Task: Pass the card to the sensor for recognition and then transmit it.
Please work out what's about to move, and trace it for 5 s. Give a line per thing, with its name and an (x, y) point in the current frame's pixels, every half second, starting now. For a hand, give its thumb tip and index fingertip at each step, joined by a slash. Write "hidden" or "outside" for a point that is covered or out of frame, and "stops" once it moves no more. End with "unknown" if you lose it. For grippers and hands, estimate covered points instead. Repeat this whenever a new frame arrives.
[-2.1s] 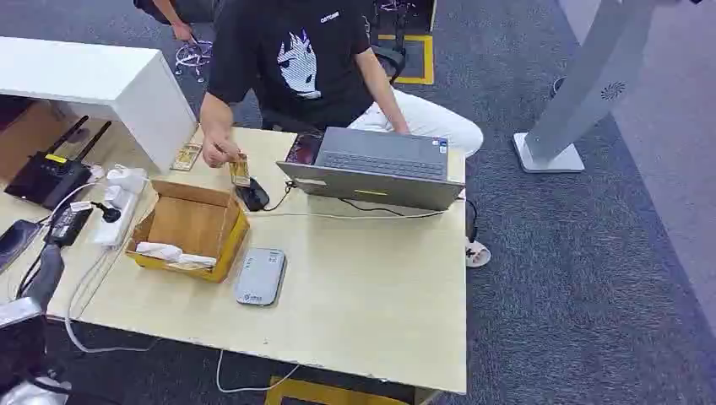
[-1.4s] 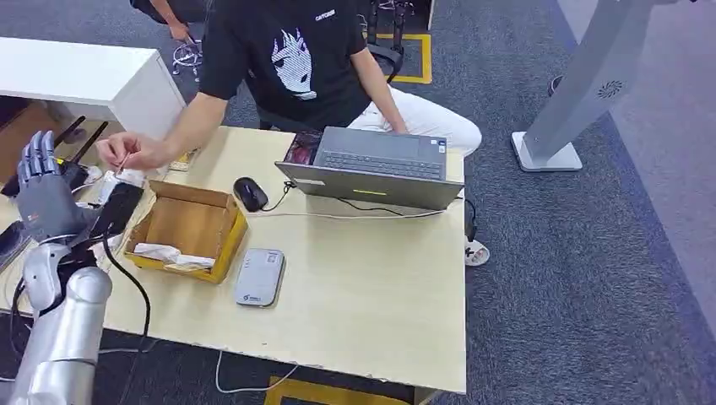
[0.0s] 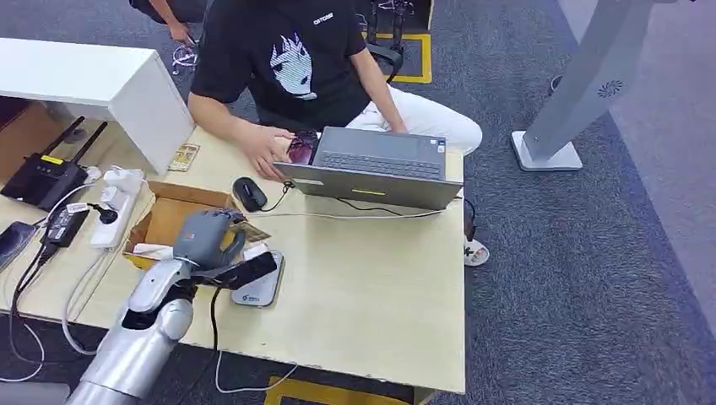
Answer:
gold printed card: (251, 232) (254, 242) (246, 235) (198, 160) (128, 73) (131, 75) (151, 90) (200, 117) (249, 151) (262, 162) (266, 168)
five-fingered robot hand: (242, 233)/(241, 217) (246, 241)/(246, 226) (240, 234)/(240, 219) (190, 162)/(189, 149) (117, 74)/(117, 60) (118, 77)/(118, 64) (127, 90)/(117, 60) (146, 115)/(114, 44) (163, 197)/(136, 131) (158, 274)/(143, 207) (147, 347)/(145, 273)
human hand on the left: (292, 135)/(289, 161) (300, 138)/(290, 161) (302, 140)/(287, 163) (277, 139)/(268, 171) (117, 120)/(101, 151) (129, 102)/(117, 118) (151, 111)/(145, 123) (202, 126)/(215, 146) (258, 150)/(257, 160) (282, 145)/(281, 153) (297, 132)/(301, 142)

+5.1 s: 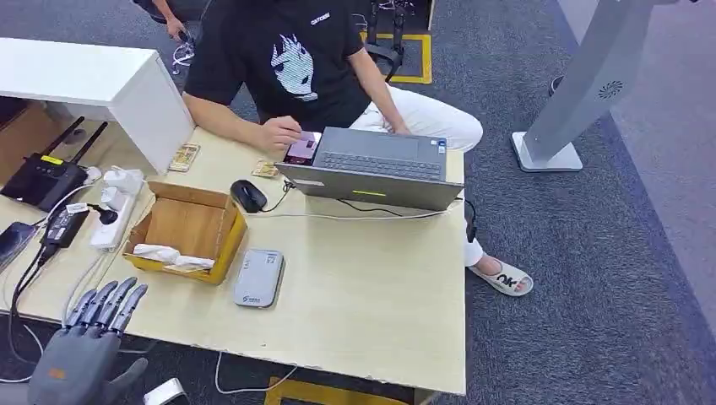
five-fingered robot hand: (144, 361)/(145, 286) (151, 326)/(148, 259) (158, 308)/(155, 246) (164, 293)/(163, 233) (167, 276)/(164, 215) (180, 274)/(179, 212) (196, 287)/(199, 228) (200, 283)/(202, 224) (195, 275)/(196, 214) (178, 275)/(184, 222) (168, 271)/(176, 231)
human hand on the left: (300, 130)/(305, 140) (298, 129)/(298, 140) (296, 129)/(296, 140) (297, 129)/(298, 140) (298, 128)/(304, 139) (291, 133)/(298, 146) (254, 148)/(251, 160) (196, 175)/(178, 180) (198, 186)/(183, 192) stops

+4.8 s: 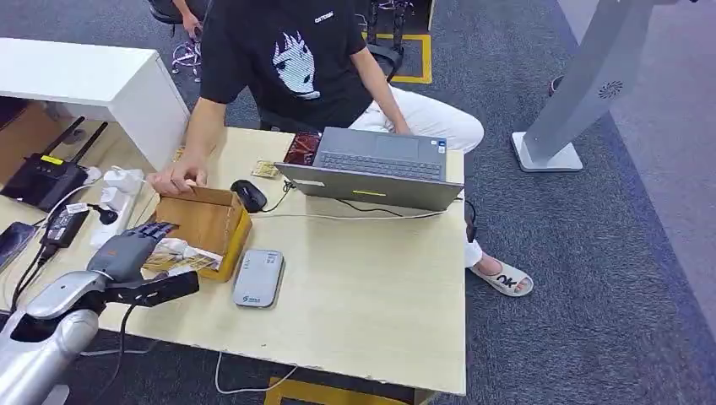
gold printed card: (192, 263) (193, 263) (194, 263) (196, 260) (200, 256) (201, 253) (203, 252) (207, 259) (209, 262) (209, 262) (202, 262)
five-fingered robot hand: (168, 275)/(177, 226) (169, 265)/(174, 238) (171, 259)/(174, 244) (176, 259)/(179, 232) (181, 265)/(188, 206) (178, 263)/(183, 201) (171, 265)/(176, 200) (146, 290)/(158, 222) (142, 297)/(153, 229) (149, 293)/(156, 226) (152, 292)/(157, 231)
human hand on the left: (200, 186)/(188, 191) (200, 184)/(187, 191) (199, 183)/(186, 191) (199, 182)/(186, 188) (200, 180)/(188, 187) (185, 181)/(172, 187) (173, 186)/(162, 192) (198, 210)/(197, 235) (210, 221)/(209, 250) (215, 215)/(209, 236) (220, 182)/(210, 190)

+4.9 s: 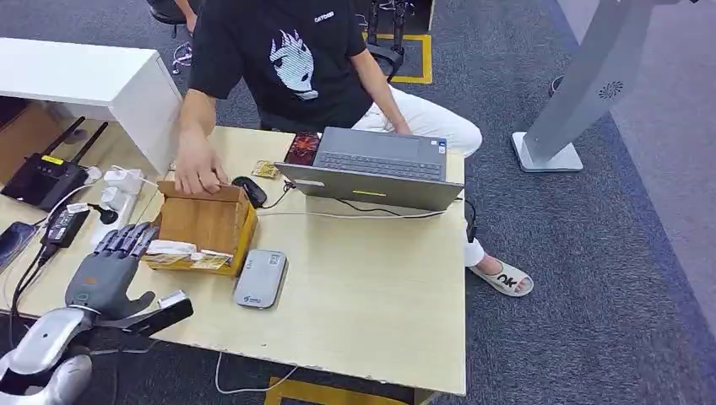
gold printed card: (208, 262) (176, 261) (171, 262) (175, 257) (178, 255) (181, 253) (181, 248) (163, 248) (161, 250) stops
yellow cardboard box: (201, 228) (176, 227) (169, 230) stops
white folded tissue: (189, 252) (162, 252) (155, 254) (159, 250) stops
five-fingered robot hand: (152, 294)/(157, 228) (153, 282)/(158, 242) (157, 273)/(162, 239) (158, 273)/(163, 237) (157, 270)/(162, 238) (156, 266)/(161, 239) (156, 267)/(160, 239) (167, 282)/(169, 232) (172, 305)/(172, 245) (173, 318)/(172, 252) (169, 317)/(164, 250)
human hand on the left: (225, 181)/(215, 190) (200, 183)/(189, 188) (193, 186)/(183, 191) (192, 181)/(184, 187) (179, 197)/(166, 204) (162, 217)/(143, 226) (169, 243)/(151, 245) (173, 238)/(158, 249) (171, 240)/(159, 249) (177, 229)/(165, 236) (193, 197)/(177, 204)

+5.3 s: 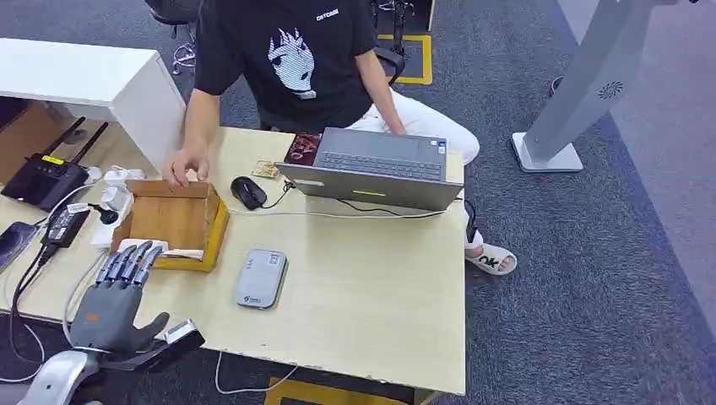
gold printed card: (162, 256) (145, 260) (140, 258) (140, 258) (151, 256) (161, 254) (164, 241) (155, 200) (142, 152) (136, 128) hidden
five-fingered robot hand: (167, 315)/(160, 248) (151, 304)/(142, 238) (131, 286)/(119, 220) (151, 265)/(141, 202) (157, 263)/(154, 219) (163, 260)/(166, 235) (164, 247)/(167, 230) (152, 204)/(152, 189) (137, 156)/(134, 141) (144, 145)/(131, 103) (160, 161)/(139, 85)
human hand on the left: (202, 178)/(185, 185) (209, 183)/(189, 187) (209, 187)/(190, 189) (209, 187)/(189, 190) (208, 187)/(188, 191) (207, 188)/(187, 191) (207, 187)/(187, 191) (173, 166)/(159, 177) (138, 136)/(127, 154) (143, 129)/(135, 144) (152, 140)/(157, 151)

